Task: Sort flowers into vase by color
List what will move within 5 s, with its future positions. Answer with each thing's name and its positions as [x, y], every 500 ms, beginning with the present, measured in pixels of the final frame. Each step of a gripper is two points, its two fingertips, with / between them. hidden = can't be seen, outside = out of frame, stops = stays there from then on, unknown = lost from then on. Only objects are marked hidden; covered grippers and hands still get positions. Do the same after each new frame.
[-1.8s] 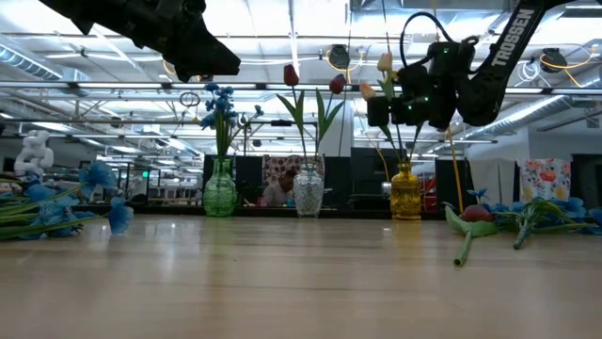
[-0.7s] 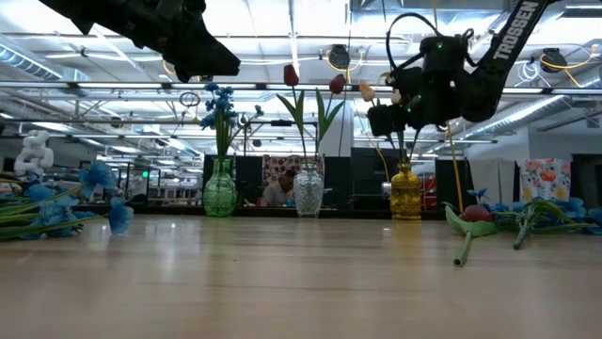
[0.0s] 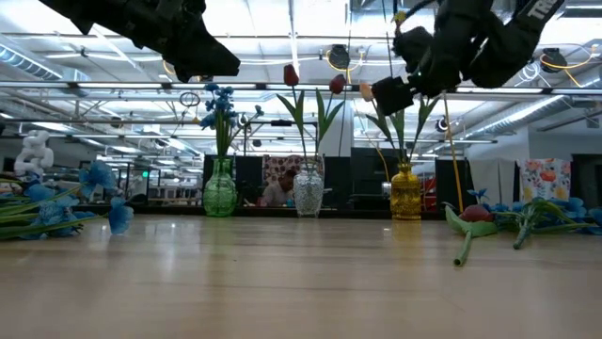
blue flower bunch: [49, 209] [49, 209] [49, 209] [49, 209] [49, 209] [49, 209] [49, 209] [51, 209] [64, 210] [77, 211] [107, 182]
robot's left gripper: [238, 72]/[239, 65] [239, 71]/[240, 63] [241, 63]/[242, 53] [260, 46]/[261, 34] [346, 63]/[351, 54] [285, 119]/[293, 109] [15, 91]/[26, 79] outside outside outside [6, 228]/[8, 230]
robot's right gripper: [402, 100]/[425, 90] [370, 66]/[394, 71] [350, 90]/[353, 110] [425, 33]/[419, 45] [434, 48]/[431, 55] [436, 51]/[432, 57] [432, 49]/[428, 53] [422, 35]/[421, 42] [416, 53]/[414, 57] [402, 72]/[401, 73] [400, 90]/[398, 89]

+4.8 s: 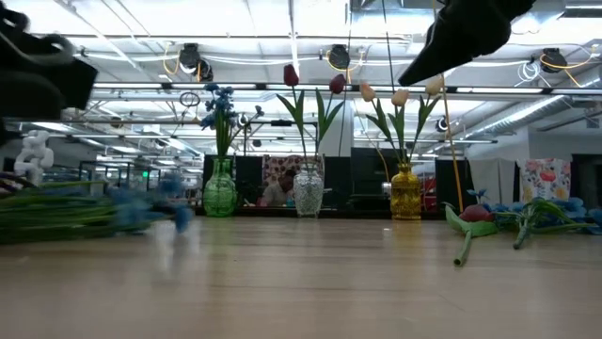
blue flower bunch: [85, 211] [142, 139] [199, 67] [251, 11] [279, 16] [279, 14] [275, 11] [277, 10] stops
robot's left gripper: outside [88, 175]/[90, 177] [209, 23]/[210, 23] [259, 2]/[260, 1] [274, 33]/[276, 33] [289, 10]/[290, 9] outside outside outside outside [271, 16]/[271, 8]
robot's right gripper: [401, 84]/[399, 84] [399, 92]/[398, 91] [383, 82]/[383, 81] [376, 86]/[378, 84] [368, 82]/[370, 82] outside/[327, 5] outside/[305, 2] outside outside outside outside

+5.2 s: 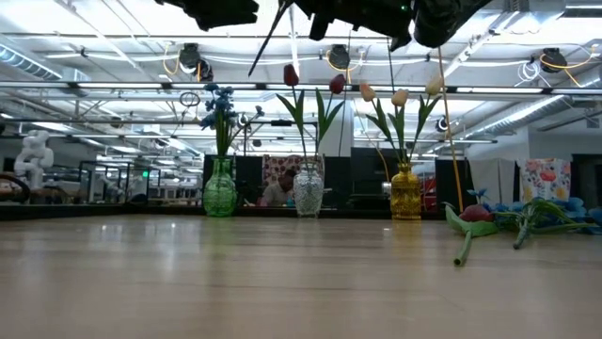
blue flower bunch: [282, 8] [289, 9] [289, 11] [289, 11] [289, 13] [259, 9] [259, 8] [259, 8] [261, 9] [263, 9] [269, 8]
robot's left gripper: [257, 20]/[258, 10] [263, 32]/[270, 24] [274, 38]/[285, 34] [280, 43]/[283, 42] [281, 43]/[282, 43] [258, 23]/[259, 22] outside [270, 0]/outside [270, 6]/[270, 5] [270, 8]/[270, 7] [260, 16]/[260, 9]
robot's right gripper: outside outside outside outside outside [281, 0]/[285, 16] outside outside outside outside outside

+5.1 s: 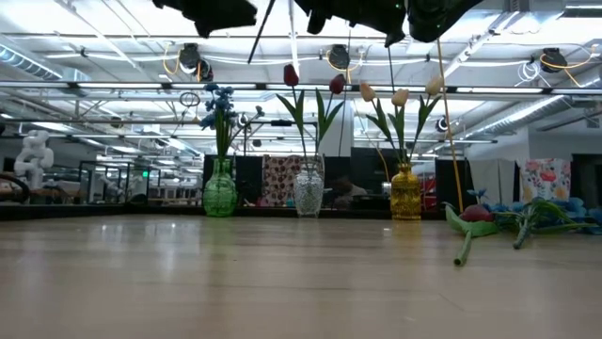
blue flower bunch: [270, 8] [286, 8] [295, 13] [295, 13] [295, 13] [295, 13] [295, 13] [295, 13] [295, 13] [291, 15] [276, 24]
robot's left gripper: [256, 22]/[256, 13] [218, 73]/[229, 72] [200, 118]/[221, 116] [205, 136]/[227, 133] [215, 133]/[235, 128] [214, 137]/[235, 131] [216, 135]/[236, 129] [216, 144]/[238, 137] [226, 143]/[244, 137] [230, 138]/[238, 135] [233, 129]/[236, 128]
robot's right gripper: outside outside [291, 3]/[291, 5] outside/[292, 0] [291, 3]/[291, 5] [291, 3]/[291, 5] [291, 2]/[292, 5] [291, 2]/[292, 4] [291, 4]/[291, 6] [288, 5]/[289, 7] [270, 37]/[272, 38]

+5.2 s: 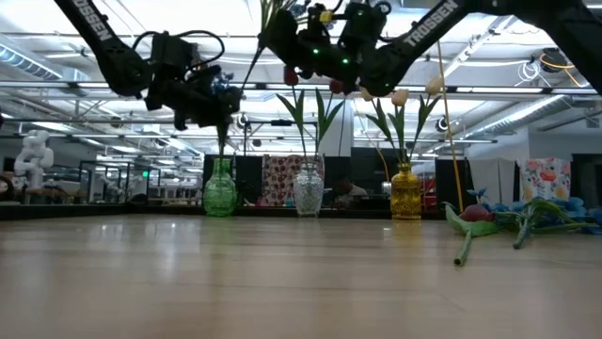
blue flower bunch: [268, 28] [253, 31] [238, 35] [232, 31] [242, 21] [265, 8] [258, 9] [262, 15] [268, 18] [272, 23] [272, 32]
red tulip: [299, 130] [294, 127] [290, 124] stops
robot's right gripper: [261, 36]/[263, 38] [248, 57]/[250, 58] [231, 50]/[234, 50] [223, 36]/[225, 36] [234, 25]/[236, 25] outside outside [257, 4]/[258, 5] [265, 8]/[266, 8] [268, 23]/[269, 23] [271, 46]/[272, 46]

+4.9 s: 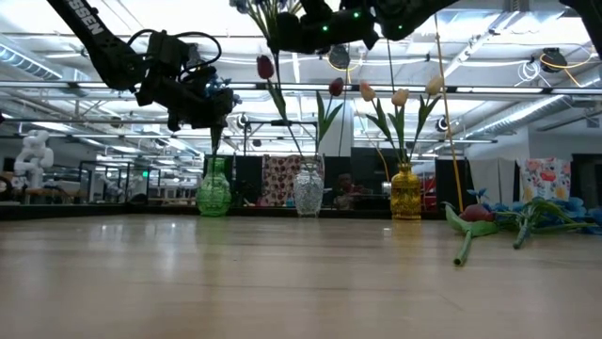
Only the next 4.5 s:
blue flower bunch: [272, 30] [274, 41] [273, 30] [273, 18] [265, 14] [253, 15] [245, 17] [245, 22] stops
blue flower bunch: [216, 130] [216, 130] [217, 130] [217, 130] [217, 131] [215, 134] [214, 134] [214, 131] [208, 117] [206, 111]
red tulip: [288, 124] [294, 129] stops
robot's left gripper: [224, 124]/[226, 124] [224, 124]/[227, 124] [224, 125]/[227, 124] [225, 124]/[228, 123] [223, 127]/[226, 127] [221, 128]/[223, 128] [219, 131]/[226, 129] [216, 121]/[228, 118] [193, 88]/[211, 86] [191, 78]/[208, 77]
robot's right gripper: [270, 42]/[271, 43] [276, 55]/[277, 55] [285, 40]/[286, 40] outside outside outside [241, 10]/[242, 10] [240, 25]/[241, 25] [242, 29]/[243, 29] [243, 30]/[243, 31]

